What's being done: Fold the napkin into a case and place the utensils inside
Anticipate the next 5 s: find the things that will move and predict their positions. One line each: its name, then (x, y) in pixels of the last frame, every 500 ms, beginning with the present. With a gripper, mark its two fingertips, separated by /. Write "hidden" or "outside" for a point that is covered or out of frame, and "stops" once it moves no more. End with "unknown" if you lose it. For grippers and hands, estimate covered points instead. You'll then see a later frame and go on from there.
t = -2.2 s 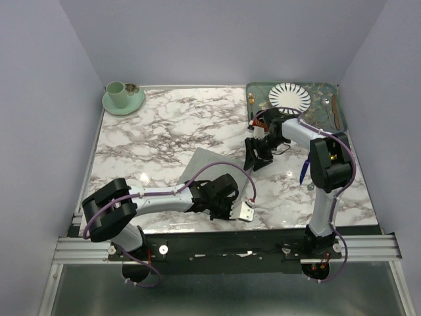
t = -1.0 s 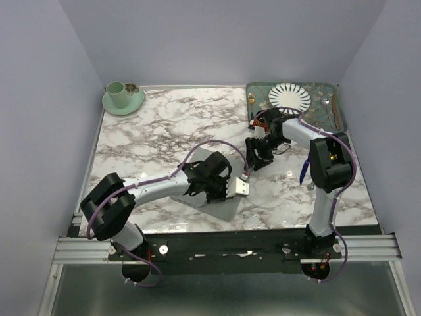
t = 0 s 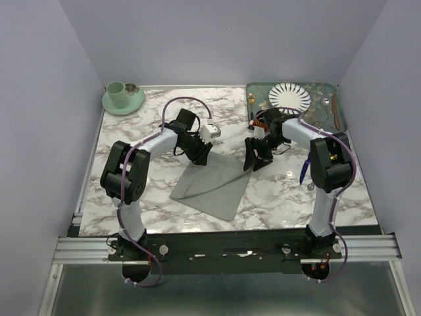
robot's left gripper: (203, 159)/(206, 164) (205, 165)/(205, 165) (204, 157)/(207, 161) (204, 163)/(207, 166) (206, 165)/(208, 167) (208, 166)/(210, 167) (208, 166)/(208, 166) (206, 153)/(206, 153) (203, 152)/(203, 152) stops
robot's right gripper: (245, 169)/(253, 170) (245, 169)/(253, 170) (244, 168)/(253, 169) (244, 168)/(253, 169) (244, 168)/(253, 169) (244, 168)/(253, 169) (244, 168)/(253, 169) (244, 168)/(252, 169) (244, 167)/(250, 167) (243, 165)/(247, 166) (236, 163)/(240, 164)

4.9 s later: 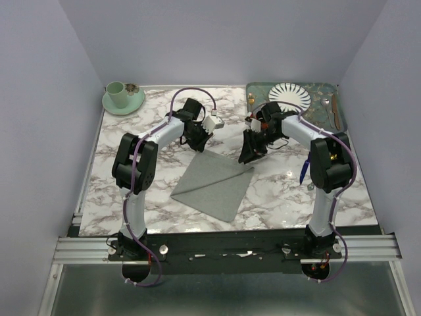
robot's left gripper: (202, 151)/(202, 151) (203, 150)/(203, 150) (197, 143)/(201, 146) (199, 171)/(200, 171) (199, 156)/(206, 158) (220, 171)/(227, 168) (205, 175)/(210, 170) (188, 176)/(191, 172) (188, 177)/(191, 174) stops
robot's right gripper: (239, 162)/(243, 163) (231, 166)/(235, 167) (232, 169)/(235, 170) (232, 169)/(236, 170) (233, 169)/(236, 169) (233, 168)/(236, 169) (234, 169)/(237, 169) (235, 168)/(238, 169) (216, 168)/(224, 168) (210, 179)/(218, 181) (225, 174)/(231, 178)

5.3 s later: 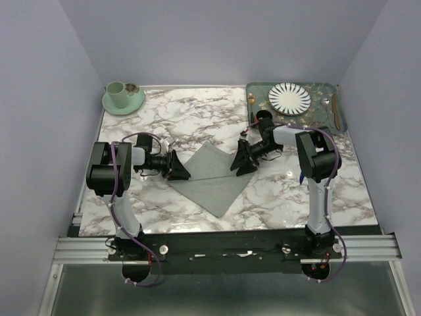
grey cloth napkin: (212, 178) (212, 180) (212, 181) (212, 182) (213, 183) (213, 185) (214, 188) stops
robot's left gripper: (188, 177)/(190, 175) (189, 170)/(193, 168) (191, 177)/(195, 174) (191, 183)/(194, 178) (192, 176)/(196, 176) (205, 169)/(207, 170) (207, 186)/(207, 186) (208, 186)/(209, 187) (217, 163)/(222, 171) (235, 150)/(234, 159) (237, 166)/(235, 172)
robot's right gripper: (231, 170)/(236, 175) (230, 170)/(235, 176) (220, 169)/(224, 174) (224, 170)/(228, 177) (229, 165)/(234, 167) (246, 165)/(253, 165) (248, 168)/(256, 170) (245, 168)/(249, 170) (243, 169)/(247, 171) (247, 169)/(253, 172) (251, 169)/(259, 173)

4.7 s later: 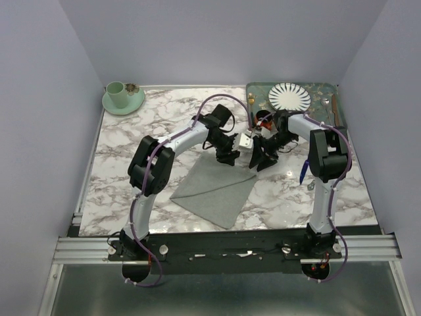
robot's left gripper: (236, 157)/(234, 165) (237, 169)/(235, 175) (235, 174)/(235, 174) (233, 173)/(233, 173) (233, 172)/(233, 172) (231, 173)/(231, 173) (229, 176)/(229, 176) (230, 172)/(230, 172) (229, 166)/(226, 176) (205, 135)/(208, 144) (201, 148)/(206, 153)
robot's right gripper: (250, 167)/(257, 171) (251, 169)/(259, 173) (248, 168)/(257, 174) (241, 169)/(249, 177) (241, 169)/(250, 176) (240, 167)/(250, 175) (238, 172)/(244, 178) (240, 174)/(244, 177) (241, 176)/(244, 176) (245, 176)/(245, 176) (246, 177)/(246, 177)

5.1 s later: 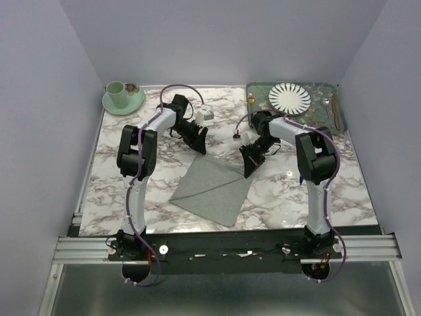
grey cloth napkin: (212, 189) (214, 191) (216, 192) (216, 193) (215, 195) (215, 196) (214, 197) (214, 197) (214, 197) (214, 197) (216, 176)
robot's left gripper: (201, 149)/(206, 153) (203, 156)/(207, 159) (201, 157)/(205, 160) (202, 159)/(205, 162) (198, 162)/(199, 171) (200, 160)/(199, 172) (201, 163)/(199, 173) (200, 164)/(199, 172) (199, 164)/(198, 171) (199, 164)/(199, 169) (197, 162)/(197, 162)
robot's right gripper: (246, 177)/(246, 177) (246, 176)/(246, 176) (247, 175)/(247, 175) (245, 173)/(245, 173) (243, 175)/(243, 175) (242, 173)/(242, 173) (241, 173)/(241, 173) (241, 173)/(241, 173) (241, 173)/(241, 173) (241, 173)/(241, 173) (244, 168)/(244, 168)

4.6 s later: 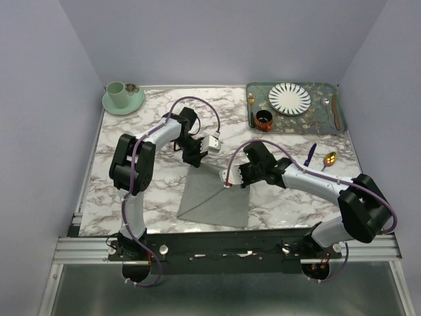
grey cloth napkin: (214, 197) (217, 173) (213, 126) (215, 138) (211, 152) (212, 167) (214, 169) stops
robot's left gripper: (199, 166)/(199, 167) (196, 152)/(196, 152) (190, 91)/(190, 91) (190, 155)/(190, 155) (189, 179)/(189, 179) (185, 188)/(187, 194) (182, 145)/(187, 147) (183, 155)/(187, 155) (174, 166)/(180, 166) (186, 185)/(190, 195) (201, 192)/(202, 201)
robot's right gripper: (242, 173)/(242, 173) (244, 156)/(244, 156) (245, 87)/(245, 87) (240, 155)/(240, 155) (239, 174)/(239, 174) (248, 196)/(247, 181) (235, 176)/(237, 165) (232, 190)/(234, 183) (238, 186)/(240, 179) (250, 176)/(255, 171) (254, 183)/(258, 182)

